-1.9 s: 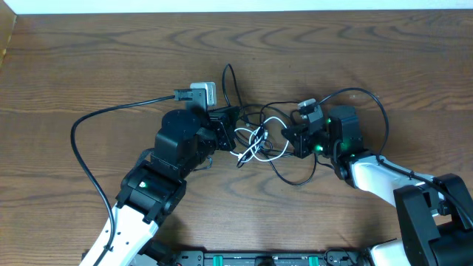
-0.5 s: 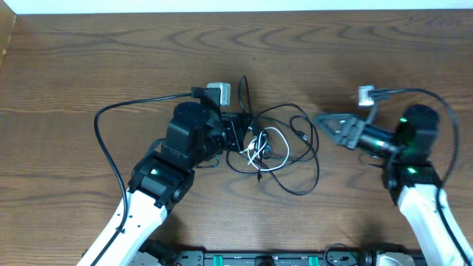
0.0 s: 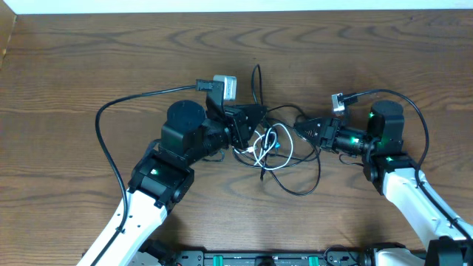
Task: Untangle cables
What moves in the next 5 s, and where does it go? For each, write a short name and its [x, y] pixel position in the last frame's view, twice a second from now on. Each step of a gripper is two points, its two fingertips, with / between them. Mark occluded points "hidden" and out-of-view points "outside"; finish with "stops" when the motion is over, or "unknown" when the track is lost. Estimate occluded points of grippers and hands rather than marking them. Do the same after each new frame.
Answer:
white cable: [266, 148] [258, 135] [247, 127] [243, 125] [245, 127] [245, 128] [243, 132] [251, 142] [284, 150] [292, 133] [289, 126]
black cable: [268, 127] [259, 105] [250, 97] [248, 96] [251, 98] [252, 100] [254, 101] [251, 97] [250, 95] [273, 97] [287, 107]
black cable: [291, 152] [284, 145] [273, 141] [270, 140] [271, 142] [270, 144] [270, 146] [276, 154] [292, 157] [295, 145] [297, 150]
robot's left gripper: [265, 106]/[267, 107] [263, 73]/[264, 74] [245, 56]/[246, 56] [246, 56]/[247, 56] [253, 63]/[254, 64] [254, 65]/[255, 66] [260, 72]/[261, 72] [265, 72]/[265, 73] [213, 46]/[213, 47] [193, 59]/[207, 57] [226, 84]/[241, 88]
robot's right gripper: [295, 126]/[299, 129] [295, 134]/[299, 137] [291, 134]/[293, 133] [273, 127]/[275, 125] [273, 106]/[273, 110] [261, 114]/[261, 118] [255, 111]/[255, 116] [252, 129]/[252, 129] [306, 152]/[306, 152] [303, 104]/[303, 104] [295, 134]/[295, 134]

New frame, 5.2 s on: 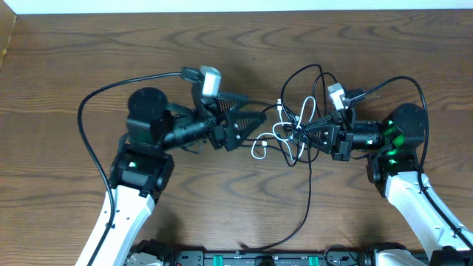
white cable: [287, 132] [287, 137] [287, 143] [287, 143] [285, 144] [284, 145] [281, 143] [277, 139] [285, 134] [313, 125] [302, 124]
black cable: [285, 113] [284, 117] [283, 120] [281, 121] [278, 124] [275, 124] [271, 123] [264, 121] [256, 119] [254, 120] [251, 135]
black cable: [300, 161] [299, 165] [298, 168] [297, 169] [295, 170] [295, 171] [293, 169] [292, 169] [300, 173] [315, 160] [309, 158]
robot's left gripper: [250, 99]/[266, 117] [258, 106]/[278, 126] [261, 111]/[276, 126] [264, 122]/[275, 137] [271, 128]/[272, 129] [263, 119]/[272, 132] [267, 126]/[268, 127] [237, 115]/[238, 116] [209, 115]/[211, 116] [193, 102]/[194, 103] [193, 107]/[212, 115]
robot's right gripper: [295, 134]/[295, 134] [294, 139]/[294, 139] [294, 142]/[294, 142] [294, 142]/[294, 142] [288, 147]/[288, 147] [289, 147]/[289, 147] [289, 147]/[289, 147] [285, 138]/[285, 138] [306, 134]/[306, 134] [346, 99]/[346, 99] [352, 85]/[352, 85]

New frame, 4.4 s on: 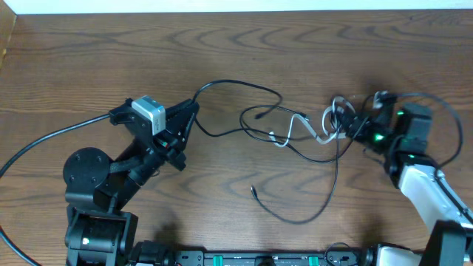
white cable: [316, 126] [304, 124] [292, 123] [281, 122] [276, 127] [275, 128] [274, 128] [270, 125] [304, 120] [268, 134] [279, 129]
black cable: [255, 117] [252, 132] [249, 147] [246, 162] [244, 164] [244, 165] [243, 164] [248, 154] [264, 157] [246, 160] [248, 162]
black cable: [316, 160] [310, 158] [305, 156] [299, 154] [297, 155] [297, 155] [297, 155] [292, 154] [301, 164] [283, 157] [284, 157]
robot's left gripper: [196, 103]/[197, 104] [197, 111]/[202, 113] [212, 96]/[234, 110] [248, 100]/[266, 115] [258, 103]/[268, 109] [259, 102]/[267, 107] [261, 107]/[263, 108] [246, 97]/[247, 97] [210, 87]/[211, 88] [209, 105]/[223, 106] [234, 138]/[253, 135]
robot's right gripper: [339, 116]/[339, 116] [363, 79]/[363, 79] [309, 113]/[309, 113] [293, 125]/[293, 125] [282, 135]/[282, 135] [282, 136]/[282, 136] [282, 136]/[282, 136] [281, 131]/[281, 131] [309, 126]/[309, 126] [282, 142]/[282, 142] [287, 128]/[287, 128]

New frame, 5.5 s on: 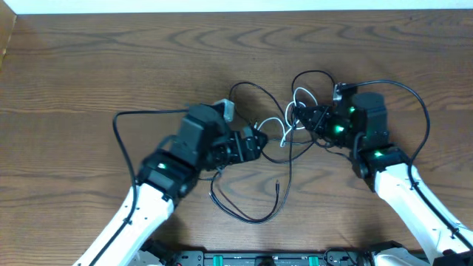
white cable: [290, 117] [286, 118] [286, 121] [289, 119] [292, 120] [295, 122] [296, 125] [290, 125] [285, 125] [290, 130] [278, 128]
black cable: [249, 154] [251, 153] [249, 153] [248, 152] [249, 152] [250, 152] [250, 152] [245, 150] [240, 146] stops
black cable: [290, 146] [284, 151] [279, 153] [277, 153] [279, 152] [280, 152] [280, 152] [271, 153] [271, 162] [289, 183] [294, 187]
robot's left gripper: [241, 142]/[270, 138] [256, 140]/[284, 139] [272, 137]/[285, 138] [274, 136]/[276, 136] [266, 124]/[267, 124] [291, 137]/[303, 143] [286, 134]/[296, 138] [281, 129]/[282, 130] [260, 113]/[262, 113] [252, 108]/[254, 109] [255, 118]/[256, 118]
robot's right gripper: [297, 111]/[297, 111] [289, 118]/[289, 118] [285, 121]/[285, 121] [288, 122]/[288, 122] [308, 126]/[308, 126] [303, 129]/[303, 129] [299, 132]/[299, 132] [298, 134]/[298, 134] [320, 152]/[320, 152] [342, 158]/[353, 164] [313, 129]/[334, 135]

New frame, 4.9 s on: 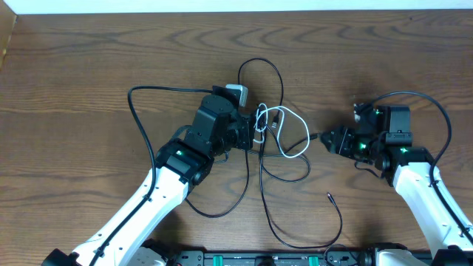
white cable: [278, 127] [280, 132] [286, 139] [287, 136] [283, 133] [281, 133] [285, 136] [285, 131] [285, 120] [278, 127] [276, 130]
robot's left gripper: [254, 118]/[256, 118] [261, 123]/[263, 123] [268, 127]/[269, 128] [279, 125]/[281, 126] [274, 121]/[275, 121] [270, 118]/[271, 119] [275, 122]/[276, 122] [275, 122]/[276, 123] [271, 125]/[272, 125] [265, 122]/[266, 123] [265, 122]/[266, 123]
robot's right gripper: [321, 135]/[338, 141] [290, 125]/[298, 126] [275, 120]/[281, 124] [280, 120]/[280, 120] [318, 143]/[318, 143] [321, 114]/[325, 118] [281, 123]/[286, 128] [280, 121]/[280, 121] [285, 109]/[285, 109] [331, 120]/[331, 120] [295, 117]/[302, 123]

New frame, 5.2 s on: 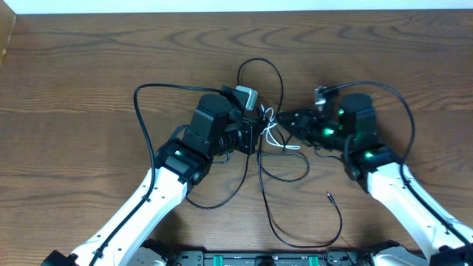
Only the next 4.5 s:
white cable: [276, 130] [282, 122] [287, 133] [290, 139] [284, 137] [287, 134] [285, 132] [297, 122] [313, 125] [311, 132]
black cable: [236, 141] [235, 142] [235, 141] [240, 140] [245, 146] [246, 147] [244, 146] [249, 149] stops
black cable: [292, 183] [291, 183] [291, 183] [293, 183] [299, 185] [303, 184] [302, 184] [318, 181] [340, 173] [335, 174]
robot's left gripper: [265, 122]/[266, 123] [265, 124]/[266, 124] [265, 127]/[266, 127] [273, 123]/[274, 124] [272, 122]/[273, 122] [272, 122]/[273, 122] [273, 123]/[274, 123] [275, 124]/[276, 124] [276, 128]/[277, 129] [277, 128]/[278, 129]
robot's right gripper: [277, 116]/[283, 122] [282, 111]/[282, 111] [339, 117]/[348, 122] [304, 127]/[314, 126] [278, 145]/[285, 141] [279, 133]/[286, 130] [267, 126]/[267, 126] [295, 118]/[295, 118] [311, 116]/[311, 116] [304, 115]/[304, 115]

